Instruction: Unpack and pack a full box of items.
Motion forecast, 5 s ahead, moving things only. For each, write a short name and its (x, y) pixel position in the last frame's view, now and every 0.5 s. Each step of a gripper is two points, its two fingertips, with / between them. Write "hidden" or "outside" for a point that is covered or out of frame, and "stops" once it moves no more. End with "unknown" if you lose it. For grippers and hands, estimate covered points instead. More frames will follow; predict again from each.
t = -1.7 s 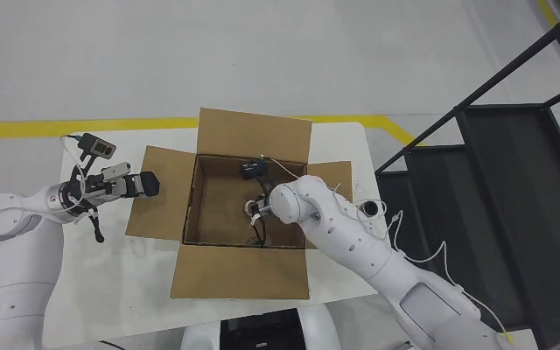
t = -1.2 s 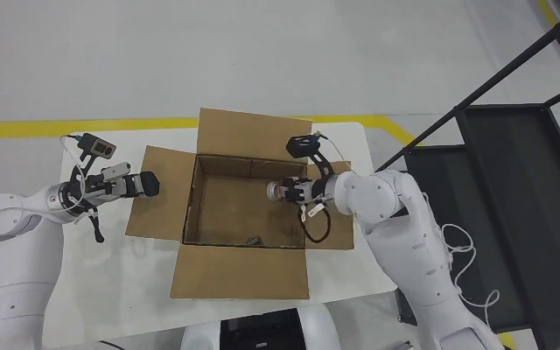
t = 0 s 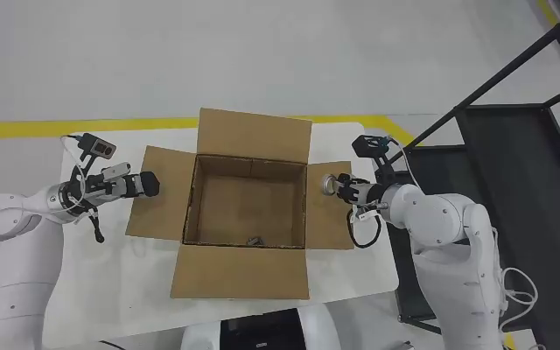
white ring: (329, 185) (329, 185) (352, 185) (349, 191) (358, 195) (366, 206) (370, 227) (370, 240) (366, 239) (362, 238) (360, 239)
robot's right gripper: (332, 185)/(333, 185) (333, 184)/(334, 184) (355, 185)/(356, 185) (352, 191)/(352, 191) (352, 191)/(352, 191) (382, 208)/(383, 208) (381, 236)/(382, 236) (374, 239)/(375, 240) (369, 238)/(370, 238) (367, 240)/(367, 240) (357, 233)/(389, 240)

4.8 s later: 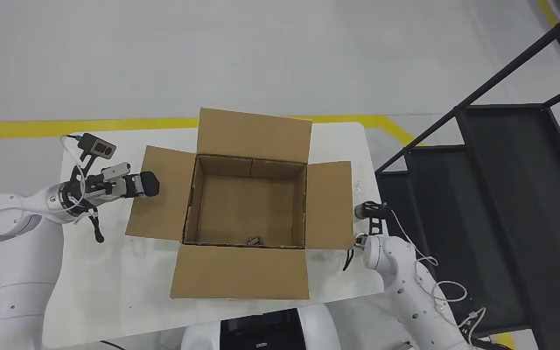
robot's right gripper: (361, 239)/(373, 241) (373, 210)/(420, 227) (351, 170)/(394, 179) (264, 217)/(313, 205) (234, 221)/(282, 214) (229, 221)/(277, 217) (229, 221)/(277, 217) (229, 221)/(277, 217) (229, 221)/(277, 217) (229, 221)/(277, 217) (231, 225)/(278, 221)

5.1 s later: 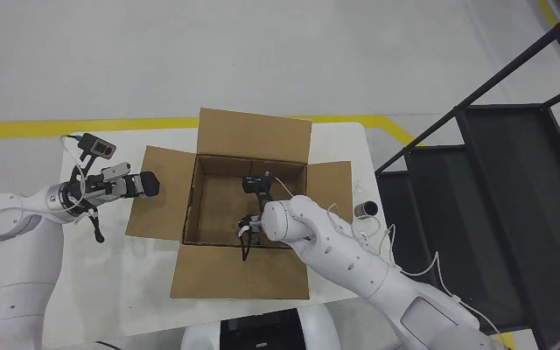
small metal bracket: (255, 242) (255, 242) (255, 242) (255, 242) (255, 242) (255, 242) hidden (209, 229) stops
robot's right gripper: (230, 226)/(276, 222) (223, 230)/(269, 224) (221, 232)/(268, 226) (221, 232)/(268, 226) (222, 236)/(267, 233) (235, 235)/(263, 235) (241, 229)/(250, 229) (248, 215)/(248, 215) (224, 217)/(247, 213) (213, 218)/(261, 214) (208, 224)/(254, 213)

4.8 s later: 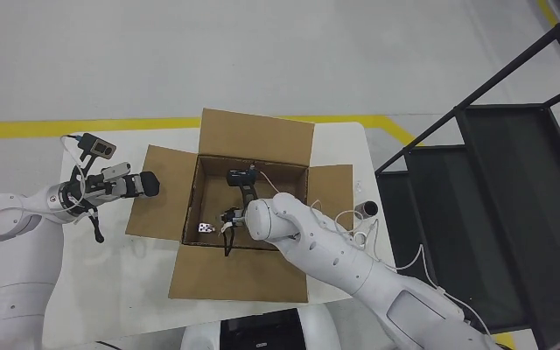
small metal bracket: (207, 227) (207, 228) (206, 228) (206, 228) (206, 228) (206, 228) (206, 228) (202, 227) hidden hidden (215, 215)
robot's right gripper: (213, 218)/(261, 214) (213, 221)/(253, 197) (211, 239)/(238, 200) (211, 239)/(238, 200) (216, 234)/(229, 189) (213, 243)/(218, 196) (210, 242)/(215, 199) (205, 226)/(205, 224) (208, 217)/(208, 216) (218, 220)/(218, 219) (221, 218)/(221, 218)

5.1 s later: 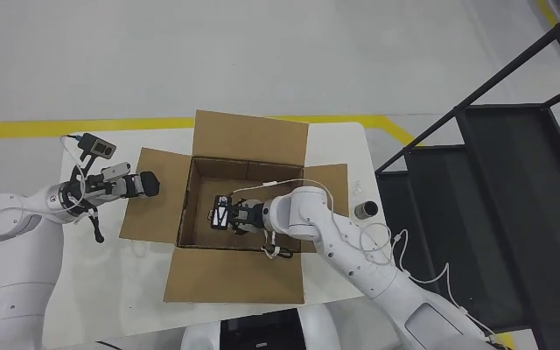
small metal bracket: (215, 215) (215, 215) (221, 212) (265, 196) (335, 206) (360, 212) (385, 219) (393, 230) (375, 249) (364, 261) (363, 261)
robot's right gripper: (221, 218)/(221, 218) (221, 218)/(221, 218) (216, 217)/(216, 217) (274, 198)/(274, 197) (341, 210)/(341, 210) (341, 210)/(341, 209) (415, 200)/(416, 200) (399, 234)/(399, 233) (379, 254)/(380, 254) (365, 264)/(365, 263) (360, 264)/(368, 252)

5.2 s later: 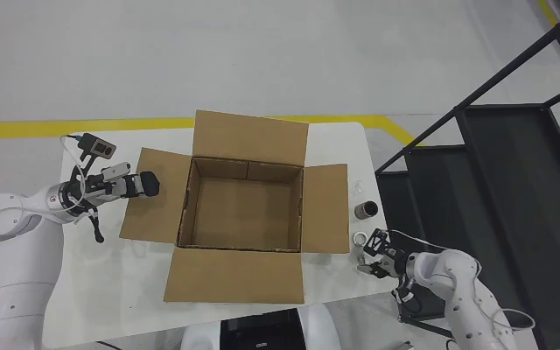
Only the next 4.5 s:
robot's right gripper: (357, 271)/(374, 244) (368, 268)/(387, 227) (400, 262)/(422, 224) (364, 273)/(385, 236) (353, 284)/(376, 248) (350, 281)/(371, 251) (361, 261)/(362, 260) (362, 262)/(367, 254) (351, 279)/(377, 246) (349, 277)/(371, 248)

